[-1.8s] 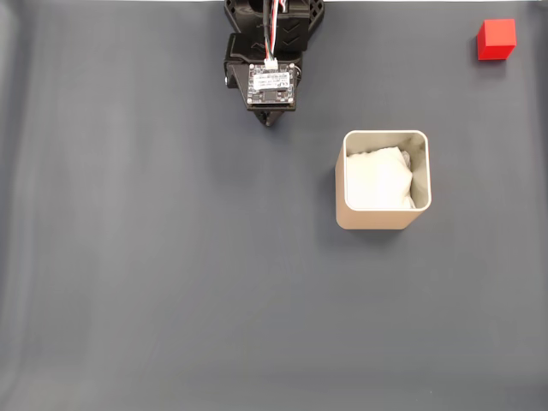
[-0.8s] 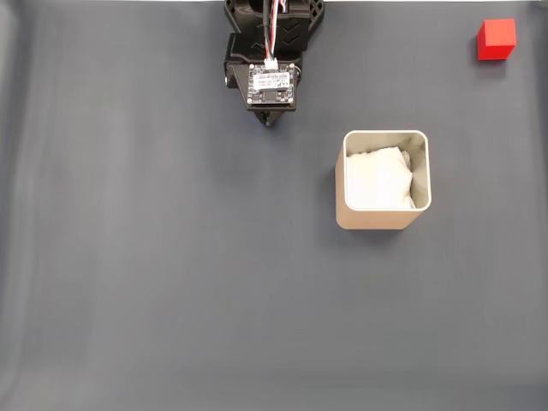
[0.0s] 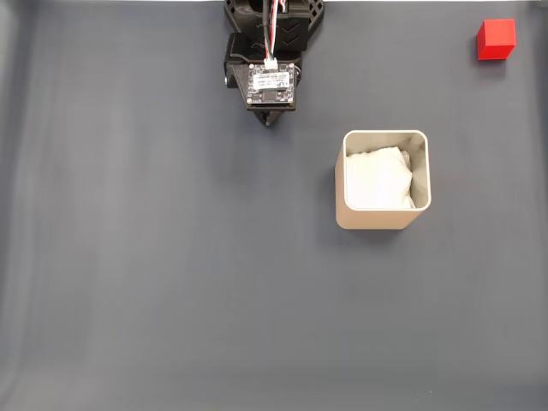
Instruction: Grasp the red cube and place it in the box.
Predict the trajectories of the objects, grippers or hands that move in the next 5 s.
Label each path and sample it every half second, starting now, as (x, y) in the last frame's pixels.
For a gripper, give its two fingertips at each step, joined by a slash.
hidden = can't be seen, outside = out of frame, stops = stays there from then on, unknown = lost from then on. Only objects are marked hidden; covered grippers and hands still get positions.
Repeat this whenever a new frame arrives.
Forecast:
black robot gripper: (266, 125)/(270, 125) (266, 125)/(270, 125) (266, 125)/(270, 125) (266, 125)/(270, 125) (265, 132)/(269, 133) (260, 151)/(265, 152) (256, 161)/(262, 164) (317, 153)/(322, 152) (393, 86)/(398, 83) (430, 38)/(433, 33) (446, 30)/(449, 21)

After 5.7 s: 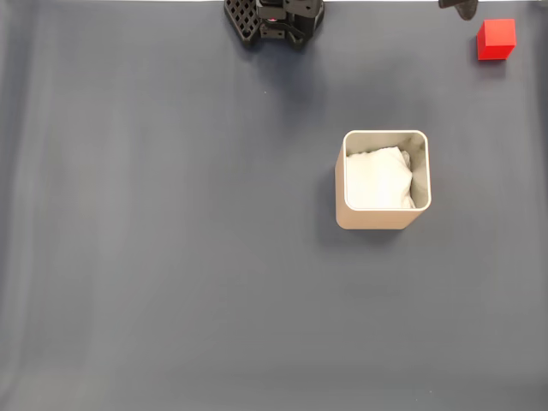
black robot gripper: (467, 20)/(470, 4) (481, 30)/(484, 2) (484, 61)/(485, 12) (504, 50)/(502, 5) (511, 46)/(507, 2) (514, 57)/(509, 10) (501, 58)/(498, 12) (499, 57)/(497, 12) (497, 63)/(494, 17) (493, 63)/(492, 17) (491, 60)/(490, 15)

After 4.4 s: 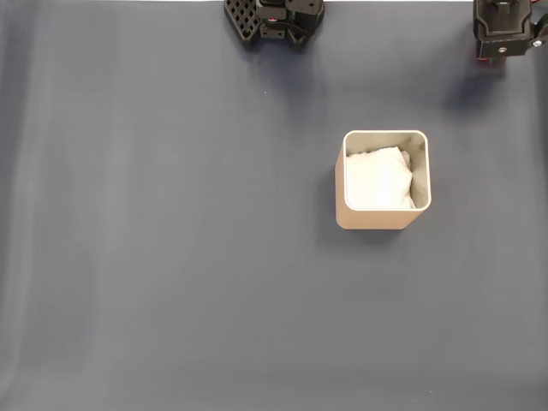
red cube: (497, 39) (497, 39) (496, 39) (495, 40) (495, 41) (495, 41) (496, 39) (515, 31) (519, 35) (492, 70) (466, 108)
black robot gripper: (494, 64)/(492, 18) (491, 60)/(490, 15) (491, 58)/(491, 15) (491, 60)/(492, 21) (491, 61)/(493, 26) (491, 61)/(493, 29) (492, 59)/(494, 27) (509, 52)/(513, 18) (509, 57)/(515, 21) (479, 88)/(493, 54) (446, 125)/(470, 92)

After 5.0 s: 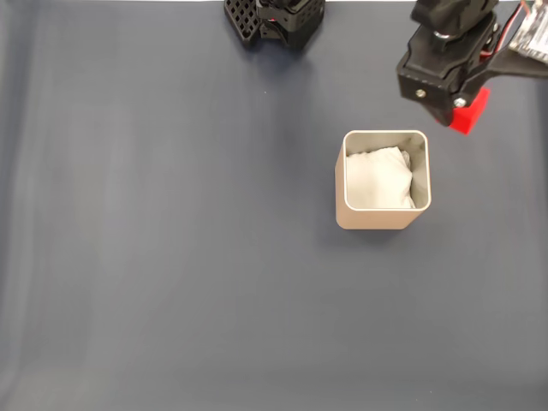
red cube: (466, 108) (432, 124) (402, 139) (392, 149) (391, 153) (389, 160) (385, 171) (380, 182) (377, 189) stops
black robot gripper: (446, 125)/(470, 92) (411, 138)/(438, 110) (380, 151)/(410, 126) (370, 159)/(401, 135) (369, 164)/(400, 140) (370, 167)/(402, 141) (370, 170)/(408, 140) (371, 174)/(414, 139) (371, 178)/(417, 140) (366, 181)/(413, 146) (325, 186)/(366, 163)

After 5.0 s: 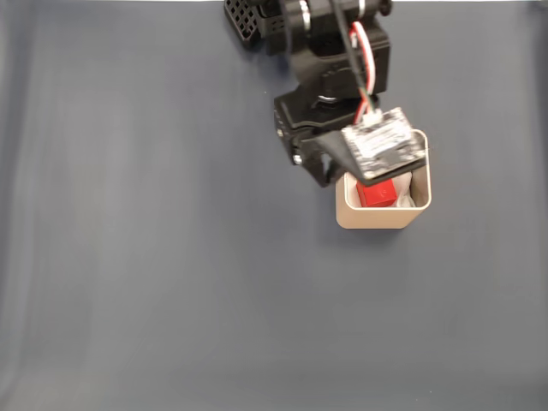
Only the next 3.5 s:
black robot gripper: (325, 186)/(366, 163) (304, 169)/(333, 155) (284, 153)/(301, 147) (267, 139)/(275, 140) (267, 134)/(273, 135) (267, 129)/(272, 130) (267, 126)/(271, 126) (265, 125)/(270, 126)

